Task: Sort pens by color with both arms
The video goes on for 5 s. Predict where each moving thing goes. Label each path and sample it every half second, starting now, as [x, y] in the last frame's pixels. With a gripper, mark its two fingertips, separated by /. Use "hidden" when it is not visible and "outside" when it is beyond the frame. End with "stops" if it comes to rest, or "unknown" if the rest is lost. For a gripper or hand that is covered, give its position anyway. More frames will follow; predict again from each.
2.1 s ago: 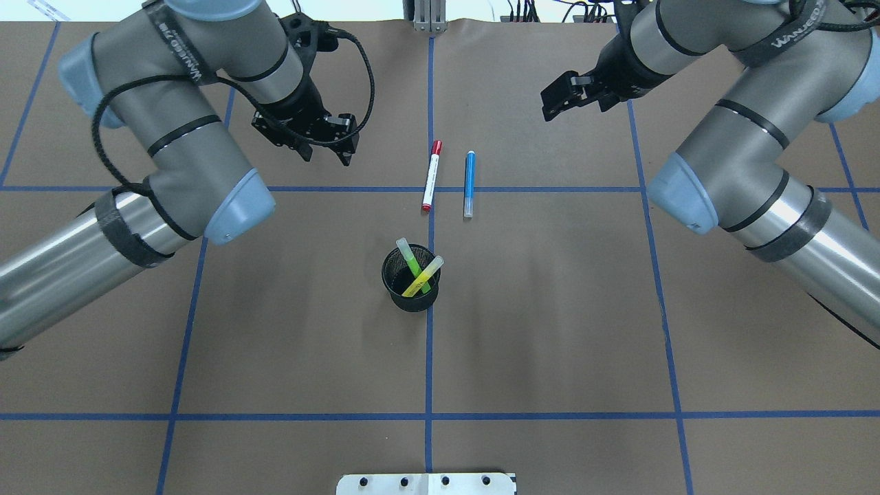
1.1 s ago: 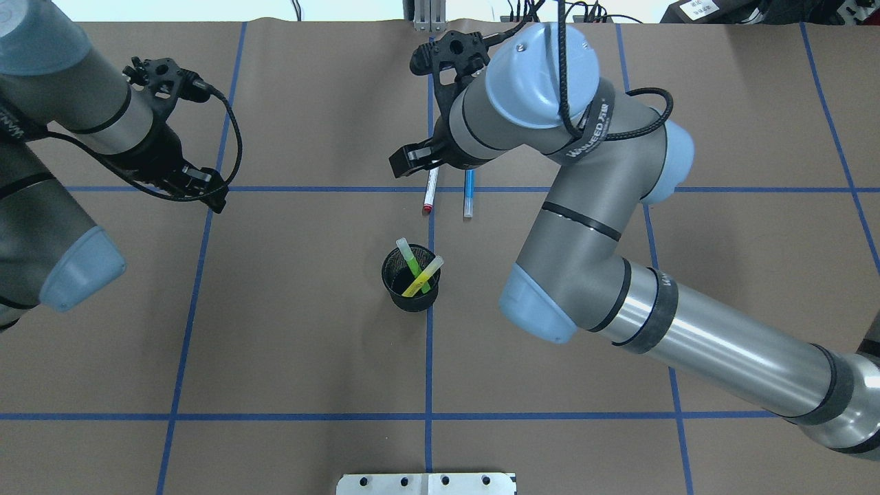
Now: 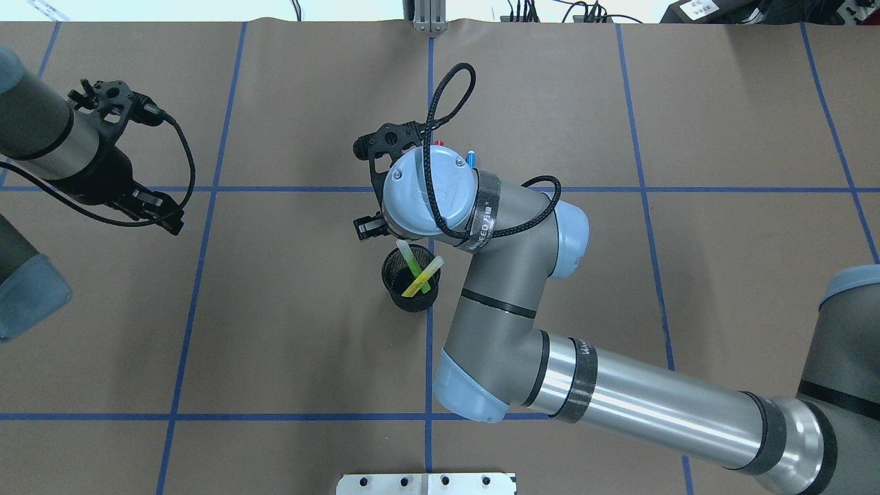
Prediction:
green highlighter pen: [414, 265] [414, 265] [414, 265] [414, 265] [414, 265] [415, 266] [417, 264] [419, 257] [411, 220] [404, 182] [402, 158]
robot's right gripper: [377, 228]/[426, 211] [378, 245]/[421, 229] [382, 245]/[417, 232] [388, 243]/[413, 233] [392, 241]/[411, 234] [397, 239]/[406, 235] [398, 233]/[407, 230] [399, 213]/[409, 210] [396, 168]/[406, 166] [378, 131]/[388, 130] [393, 126]/[403, 126]

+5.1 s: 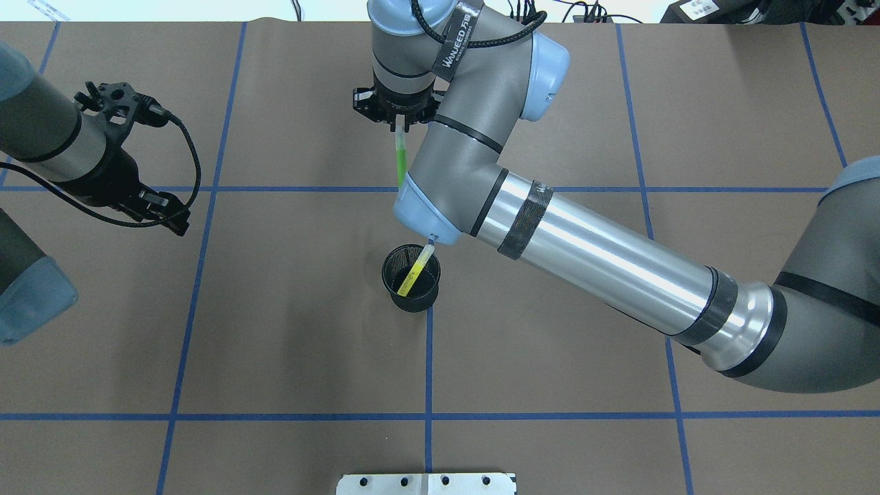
robot's left gripper: [145, 216]/[184, 230] [144, 217]/[183, 230] [145, 217]/[184, 230] [146, 216]/[185, 230] [148, 215]/[188, 228] [171, 207]/[212, 216] [221, 202]/[262, 210] [290, 214]/[328, 227] [342, 240]/[378, 257] [385, 235]/[422, 251] [402, 239]/[437, 255]
robot's right gripper: [395, 127]/[405, 127] [395, 128]/[404, 129] [387, 127]/[396, 128] [385, 131]/[396, 132] [367, 129]/[413, 129] [414, 126]/[465, 123] [497, 111]/[548, 114] [581, 93]/[632, 103] [613, 78]/[666, 92] [650, 79]/[704, 95] [656, 83]/[709, 99]

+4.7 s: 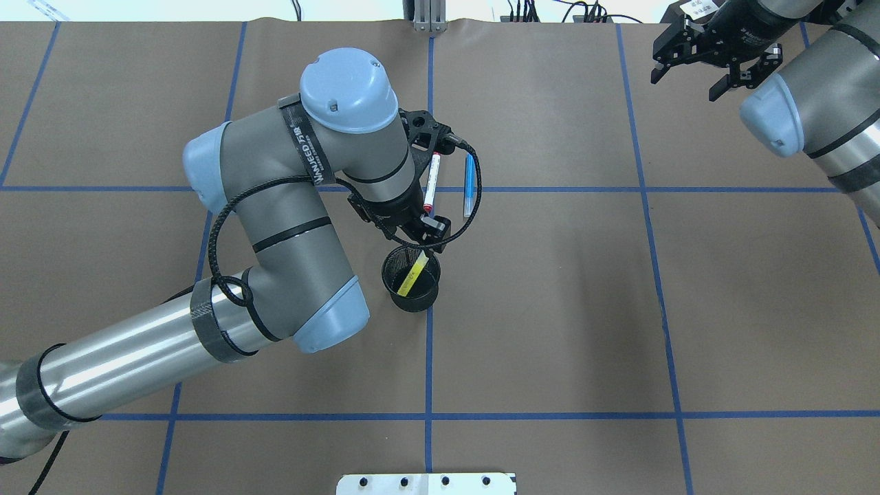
yellow highlighter pen: [415, 271] [415, 271] [415, 271] [415, 271] [415, 271] [415, 271] [413, 270] [414, 269] [417, 269] [417, 267] [407, 239]
robot's left gripper: [393, 234]/[429, 250] [407, 242]/[442, 259] [415, 244]/[445, 259] [412, 242]/[441, 256] [413, 243]/[439, 255] [415, 245]/[436, 255] [415, 244]/[434, 254] [417, 245]/[430, 251] [420, 245]/[428, 249] [420, 239]/[428, 243] [412, 213]/[421, 217]

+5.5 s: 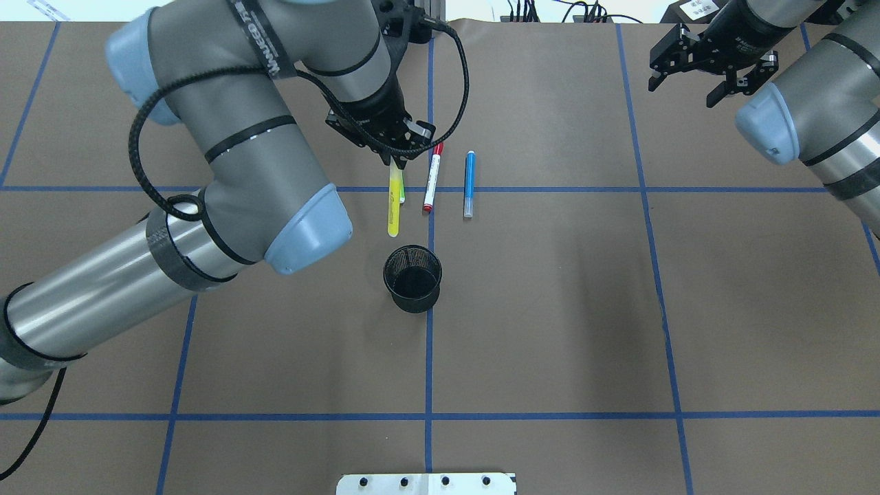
yellow highlighter pen: [395, 198] [366, 138] [352, 140] [354, 158] [366, 179] [369, 182] [370, 183] [365, 183] stops
robot's left gripper: [389, 154]/[400, 156] [357, 97]/[367, 98] [332, 89]/[341, 90] [350, 126]/[359, 127] [361, 144]/[370, 144] [364, 149]/[373, 149] [361, 143]/[373, 143] [304, 106]/[333, 108] [177, 71]/[214, 77] [33, 29]/[76, 44] outside
robot's right gripper: [651, 88]/[705, 103] [651, 87]/[705, 102] [650, 89]/[704, 103] [650, 91]/[704, 105] [651, 91]/[705, 104] [651, 90]/[705, 104] [653, 92]/[707, 105] [661, 90]/[716, 101] [711, 92]/[764, 90] [785, 105]/[836, 98] [852, 126]/outside

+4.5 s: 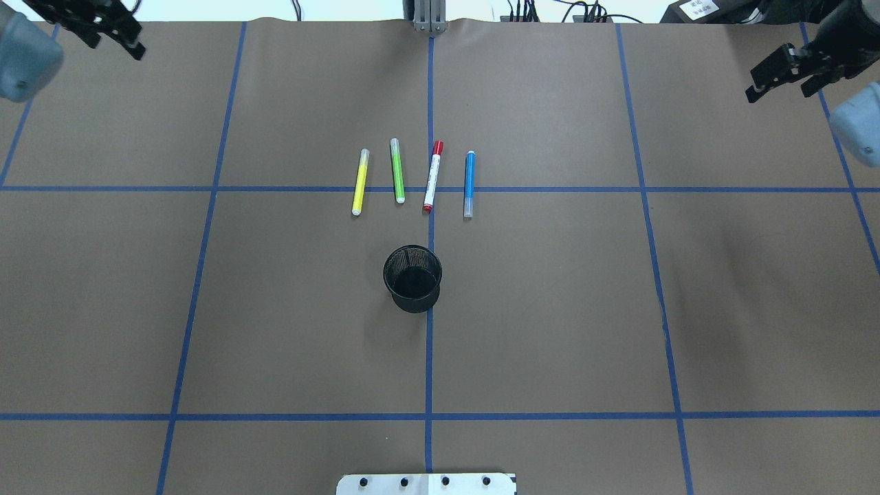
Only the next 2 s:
robot's left gripper: [25, 28]/[68, 44] outside outside outside outside
robot's right gripper: [789, 106]/[840, 98] [855, 127]/outside [879, 139]/outside outside outside

